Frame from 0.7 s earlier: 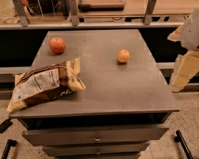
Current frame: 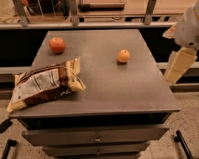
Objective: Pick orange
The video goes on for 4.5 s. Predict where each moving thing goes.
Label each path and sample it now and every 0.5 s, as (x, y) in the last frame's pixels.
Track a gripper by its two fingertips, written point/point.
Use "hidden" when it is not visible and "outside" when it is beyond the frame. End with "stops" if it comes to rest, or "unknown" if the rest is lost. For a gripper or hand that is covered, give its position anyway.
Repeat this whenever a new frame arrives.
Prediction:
orange: (123, 56) (123, 56) (123, 56) (123, 56) (123, 56) (123, 56) (123, 56) (121, 59) (122, 60) (124, 59)
robot gripper: (167, 84)/(164, 35) (153, 73)/(152, 32) (141, 66)/(142, 33) (135, 66)/(139, 36) (130, 66)/(133, 39) (126, 69)/(129, 43) (122, 70)/(124, 50) (119, 67)/(120, 54) (120, 65)/(120, 54) (122, 64)/(121, 54)

